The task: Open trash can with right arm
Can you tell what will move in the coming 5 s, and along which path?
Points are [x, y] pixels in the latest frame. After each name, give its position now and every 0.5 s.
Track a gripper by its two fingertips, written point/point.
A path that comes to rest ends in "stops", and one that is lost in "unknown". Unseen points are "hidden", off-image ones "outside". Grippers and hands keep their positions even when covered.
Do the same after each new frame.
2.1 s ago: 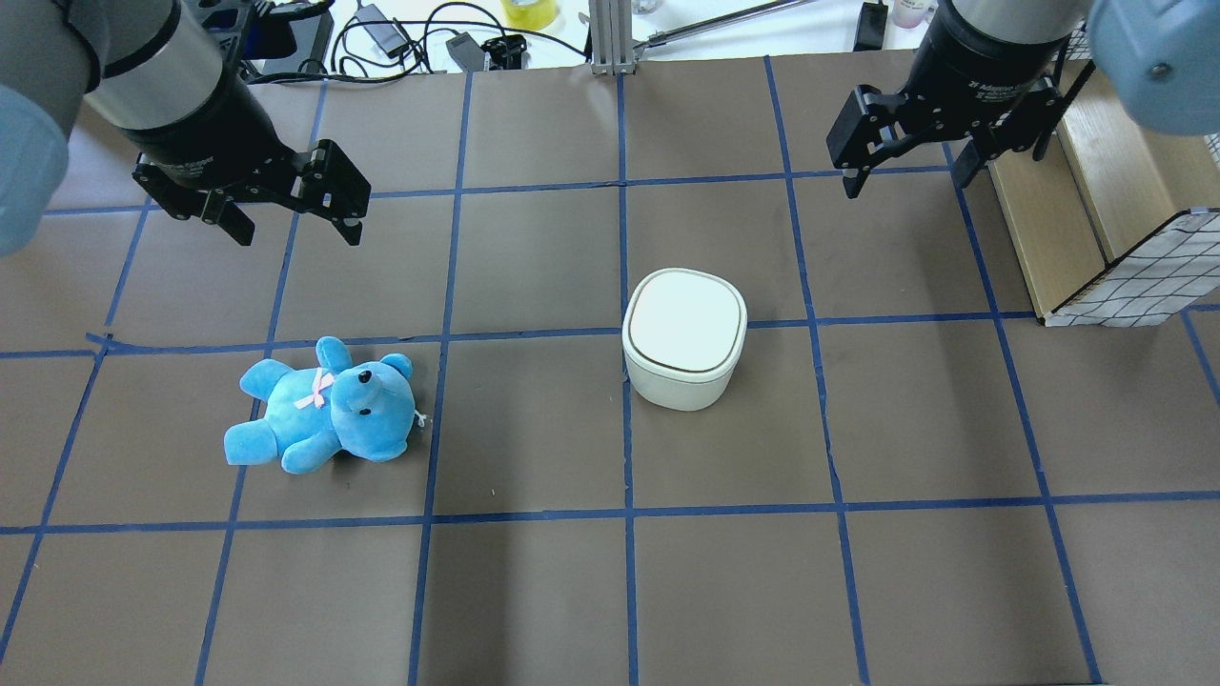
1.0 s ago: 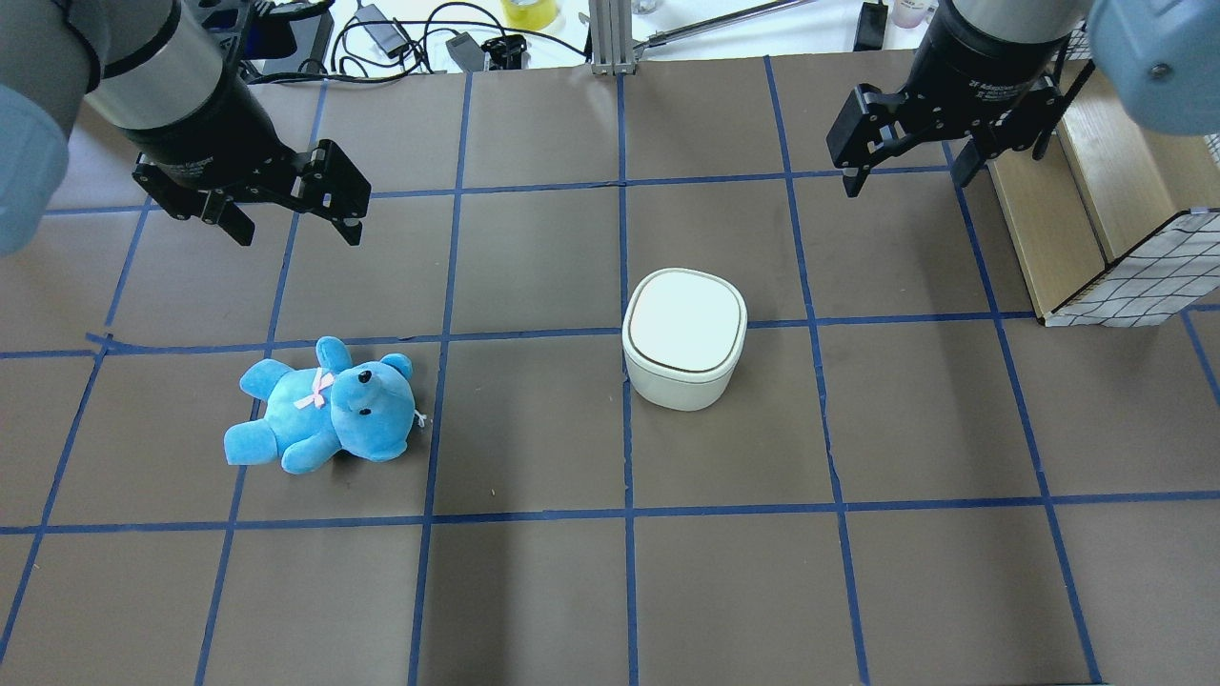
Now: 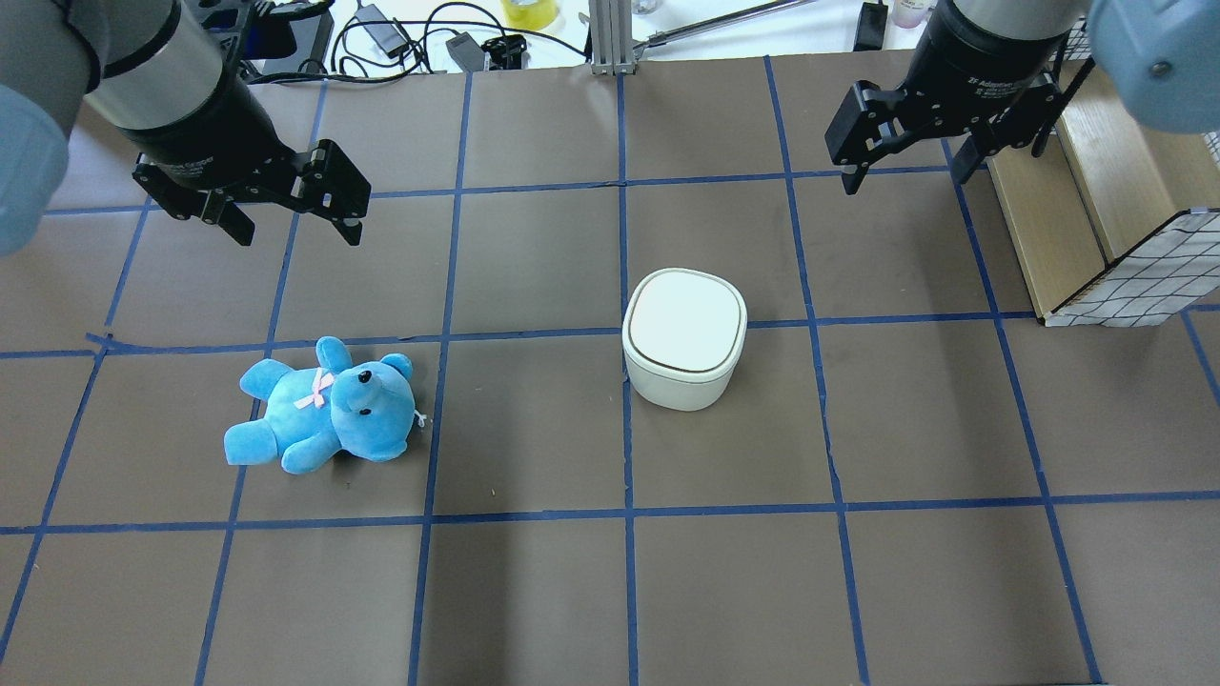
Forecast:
robot's right gripper: [852, 185]/[954, 176] [852, 185]/[954, 176] [841, 179]/[944, 177] [713, 209]/[796, 213] [721, 305]/[725, 305] [730, 308]/[731, 308] [718, 301]/[718, 301] [703, 310]/[704, 310] stops

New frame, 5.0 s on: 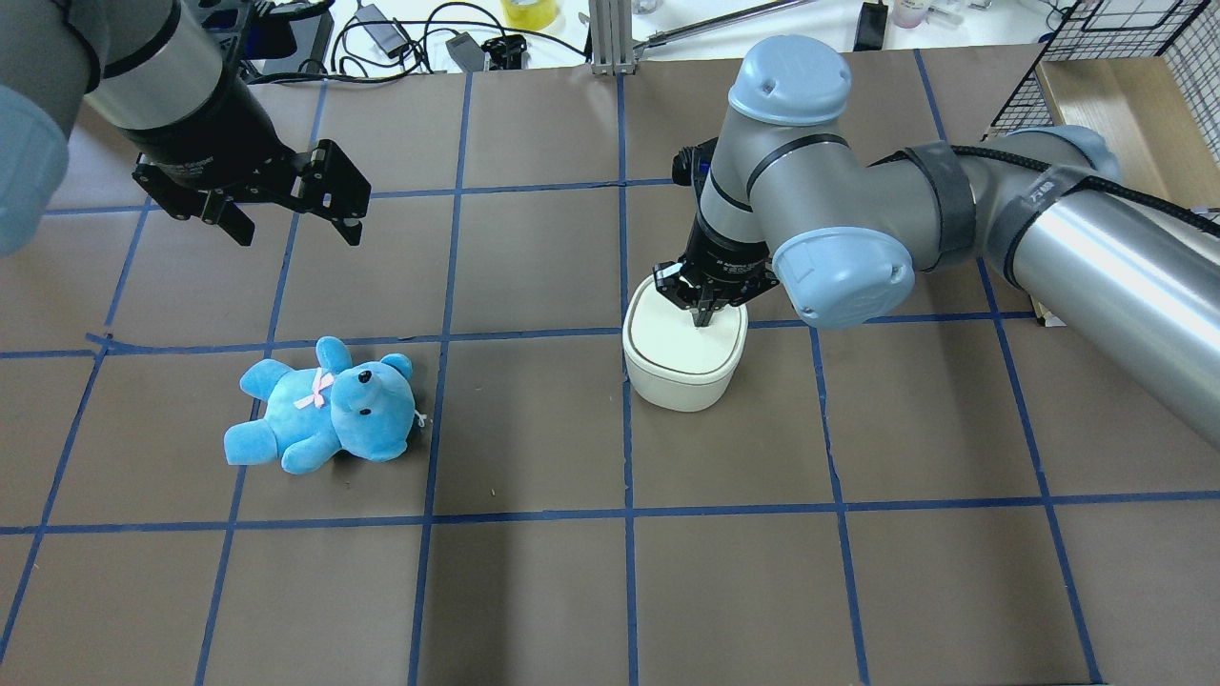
white trash can lid: [684, 322] [679, 311] [661, 293] stops
robot's right gripper: [703, 317]/[704, 317] [714, 303]/[715, 303] [751, 256]/[752, 256] [835, 206]/[869, 201] [862, 164]/[961, 145] [867, 124]/[968, 105] [874, 146]/[976, 128] [884, 148]/[987, 131] [902, 143]/[1006, 128] [900, 175]/[1007, 161] [858, 188]/[965, 175]

